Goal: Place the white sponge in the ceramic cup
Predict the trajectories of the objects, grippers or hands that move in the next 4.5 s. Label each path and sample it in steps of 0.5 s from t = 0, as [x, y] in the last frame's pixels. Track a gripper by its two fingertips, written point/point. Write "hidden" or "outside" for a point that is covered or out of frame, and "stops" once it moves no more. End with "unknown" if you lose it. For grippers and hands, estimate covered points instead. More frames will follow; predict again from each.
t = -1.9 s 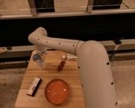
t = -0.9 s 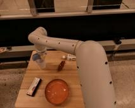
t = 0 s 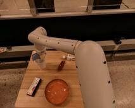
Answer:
blue-grey and white sponge: [36, 57] [36, 57] [36, 57] [36, 56] [36, 56] [36, 56] [36, 56] [36, 59] stops
robot's right gripper: [41, 64]/[40, 62] [41, 64]/[40, 62] [41, 64]/[40, 62] [41, 64]/[40, 62] [41, 64]/[40, 62] [42, 65]/[40, 61] [42, 66]/[39, 60] [42, 66]/[39, 60] [43, 67]/[38, 58] [43, 67]/[38, 58]

